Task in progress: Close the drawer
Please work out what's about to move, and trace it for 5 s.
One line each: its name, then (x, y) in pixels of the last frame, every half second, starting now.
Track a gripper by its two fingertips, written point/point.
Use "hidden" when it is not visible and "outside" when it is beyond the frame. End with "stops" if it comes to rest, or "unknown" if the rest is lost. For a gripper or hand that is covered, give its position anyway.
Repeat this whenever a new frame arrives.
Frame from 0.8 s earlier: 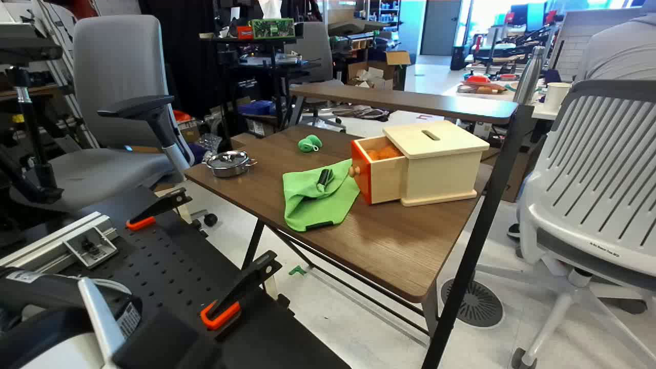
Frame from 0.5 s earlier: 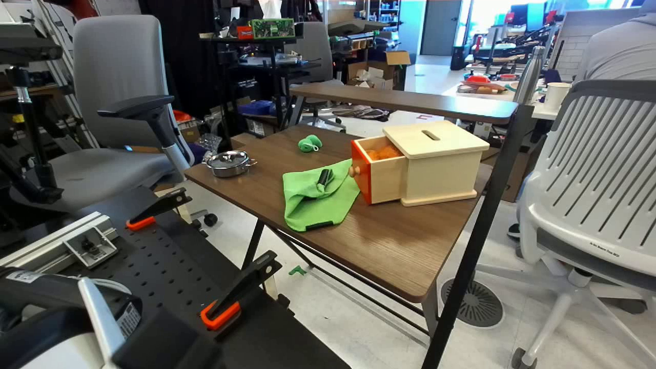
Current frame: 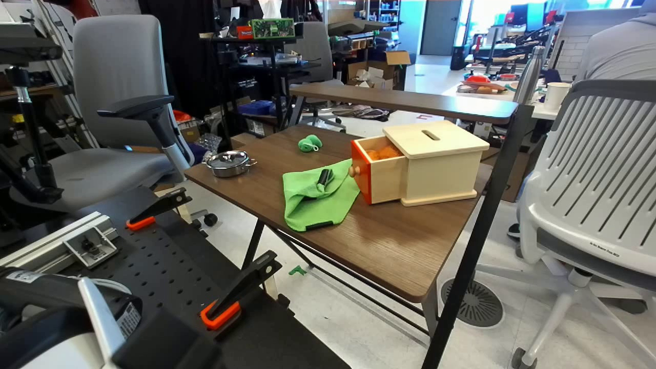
red-fronted wooden drawer: (387, 169) (387, 169) (387, 169) (387, 169) (387, 169) (387, 169) (387, 169) (389, 169) (397, 168) (406, 167) (414, 166)
black robot gripper: outside outside outside (267, 121)/(258, 108) (289, 147)/(281, 132) (315, 162)/(307, 147) (339, 168)/(330, 150) (360, 173)/(351, 153) (370, 174)/(361, 156) (380, 172)/(370, 154) (390, 170)/(378, 152)

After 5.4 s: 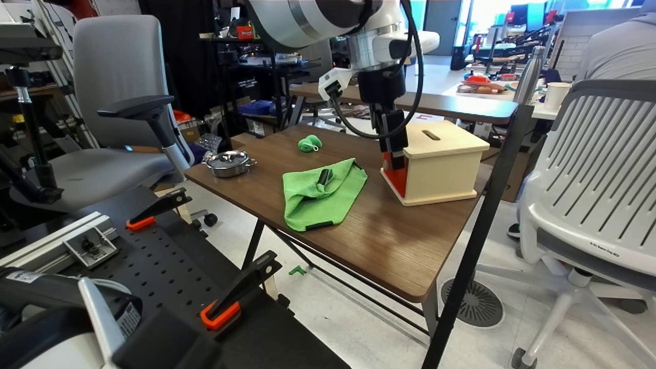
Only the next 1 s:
black robot gripper: (398, 168)/(385, 151) (379, 130)/(360, 120) (368, 108)/(344, 101)

